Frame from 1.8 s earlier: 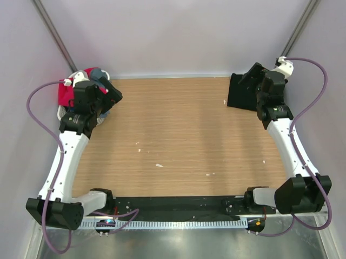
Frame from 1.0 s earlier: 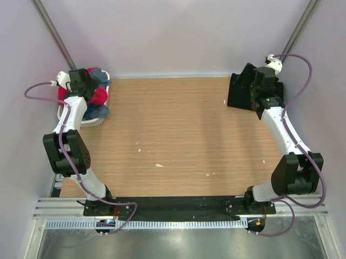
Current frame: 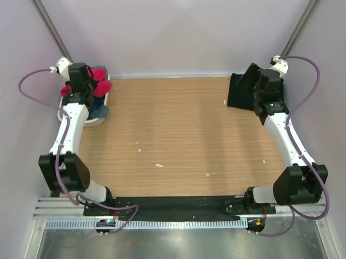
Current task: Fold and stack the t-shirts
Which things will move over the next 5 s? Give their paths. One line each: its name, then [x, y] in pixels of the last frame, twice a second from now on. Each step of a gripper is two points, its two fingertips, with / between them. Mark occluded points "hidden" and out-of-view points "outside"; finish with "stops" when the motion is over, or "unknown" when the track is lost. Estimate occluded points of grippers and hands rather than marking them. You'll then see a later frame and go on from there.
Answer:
red t-shirt: [88, 85] [133, 95] [170, 108] [172, 126] [172, 125] [172, 125] [185, 123] [202, 120] [196, 127] [184, 134] [183, 133]
grey-blue t-shirt: [99, 75] [107, 80] [114, 85] stops
robot's left gripper: [91, 81]/[91, 81] [124, 36]/[125, 35] [162, 97]/[171, 95] [143, 126]/[159, 119] [152, 124]/[166, 118] [152, 124]/[164, 121] [164, 111]/[174, 108] [202, 89]/[211, 87] [128, 122]/[140, 115] [115, 139]/[130, 130] [158, 120]/[172, 117]
robot's right gripper: [242, 77]/[260, 86] [247, 78]/[265, 87] [247, 83]/[266, 92] [196, 114]/[213, 113] [183, 128]/[192, 127] [184, 119]/[184, 119] [205, 78]/[205, 78] [205, 49]/[205, 49] [155, 111]/[155, 111] [142, 119]/[159, 112] [211, 104]/[227, 106]

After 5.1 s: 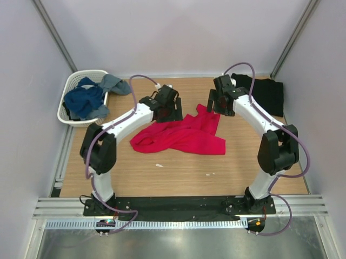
red t-shirt: [183, 133] [183, 133] [180, 133] [182, 135] [188, 141] [187, 142] [187, 142] [187, 142] [185, 154] [196, 167] [196, 167]
robot's left gripper: [166, 121]/[180, 119] [165, 134]/[176, 135] [167, 134]/[167, 134] [156, 160]/[157, 160] [141, 153]/[160, 152] [171, 137]/[184, 138] [179, 151]/[190, 153] [174, 149]/[177, 150] [168, 141]/[170, 141] [173, 128]/[182, 130] [201, 122]/[210, 127]
robot's right gripper: [210, 112]/[225, 114] [200, 117]/[211, 120] [203, 120]/[205, 120] [211, 121]/[211, 121] [222, 122]/[227, 124] [221, 125]/[230, 128] [212, 143]/[219, 144] [212, 145]/[212, 145] [211, 153]/[211, 153] [217, 155]/[233, 160] [240, 138]/[253, 145]

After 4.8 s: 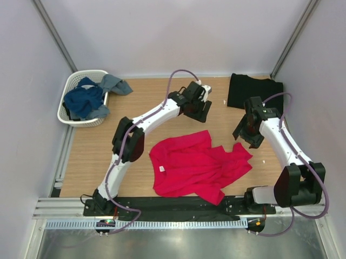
red t-shirt: [196, 167] [196, 167] [196, 167] [195, 166] [194, 166] [193, 166] [192, 166] [192, 166] [189, 154] [181, 121] [174, 100]
robot's left gripper: [196, 117]/[206, 121] [205, 128]/[213, 132] [207, 131]/[210, 133] [199, 124]/[199, 124] [171, 119]/[171, 119] [151, 118]/[151, 118] [149, 119]/[149, 119] [148, 119]/[148, 119] [145, 111]/[145, 111] [123, 77]/[123, 77] [100, 45]/[100, 45]
robot's right gripper: [236, 139]/[249, 147] [246, 139]/[257, 146] [244, 140]/[254, 147] [238, 140]/[247, 145] [219, 141]/[227, 144] [215, 145]/[222, 147] [216, 144]/[224, 146] [218, 146]/[225, 147] [220, 136]/[220, 136] [233, 77]/[233, 77] [259, 56]/[259, 56]

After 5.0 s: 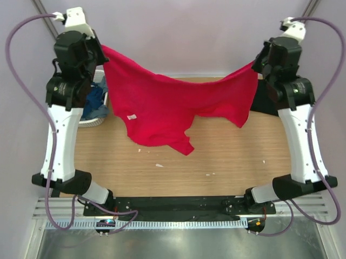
red t-shirt: [174, 100] [167, 108] [165, 137] [176, 156] [187, 143] [192, 127] [192, 127] [192, 128] [192, 131] [192, 135] [191, 137]
robot's left gripper: [100, 45]/[100, 45] [32, 53]/[32, 53] outside [111, 47]/[111, 47] [141, 72]/[142, 72] [146, 66]/[146, 66] [152, 62]/[152, 62] [149, 74]/[149, 74] [143, 85]/[143, 85] [142, 100]/[142, 100] [140, 110]/[140, 110]
robot's right gripper: [259, 56]/[259, 56] [299, 60]/[299, 60] [329, 72]/[329, 72] [271, 86]/[271, 86] [260, 102]/[260, 102] [254, 90]/[254, 90] [254, 86]/[254, 86] [254, 93]/[254, 93] [256, 93]/[256, 93] [254, 107]/[254, 107] [255, 115]/[255, 115]

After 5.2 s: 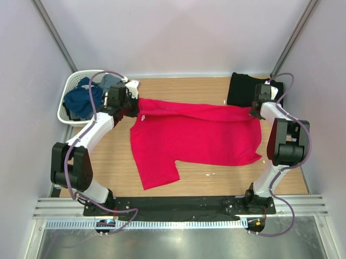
red t-shirt: [191, 137] [191, 137] [191, 138] [191, 138] [191, 139] [191, 139] [191, 139] [191, 139] [191, 139] [187, 140] [177, 142]
robot's left gripper: [139, 110]/[139, 110] [139, 117]/[140, 117] [144, 123]/[144, 123] [143, 123]/[143, 123] [144, 126]/[144, 126] [144, 131]/[144, 131] [139, 133]/[149, 135] [146, 104]/[158, 101] [141, 118]/[151, 113] [133, 121]/[142, 116] [119, 126]/[127, 121]
robot's right gripper: [257, 117]/[257, 117] [257, 119]/[257, 119] [257, 117]/[258, 117] [256, 119]/[258, 120] [256, 113]/[264, 116] [250, 107]/[258, 111] [241, 106]/[249, 110] [230, 111]/[242, 116] [230, 112]/[242, 117] [225, 112]/[237, 117] [216, 113]/[228, 117]

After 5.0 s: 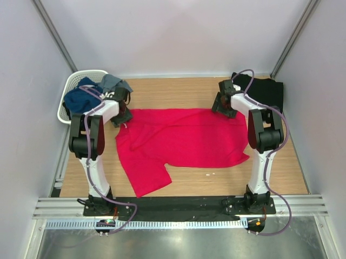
robot's left gripper: [119, 126]/[127, 121] [121, 114]/[131, 110] [141, 120]/[147, 118] [142, 124]/[148, 122] [143, 125]/[147, 124] [146, 125]/[146, 125] [151, 126]/[151, 126] [161, 136]/[161, 136] [157, 139]/[169, 137] [132, 150]/[147, 145] [124, 185]/[137, 175]
robot's right gripper: [216, 113]/[228, 117] [215, 105]/[228, 109] [219, 112]/[232, 116] [220, 114]/[233, 119] [220, 111]/[234, 116] [221, 111]/[234, 116] [221, 118]/[235, 123] [224, 125]/[237, 130] [226, 127]/[240, 132] [244, 138]/[257, 147] [244, 149]/[254, 157]

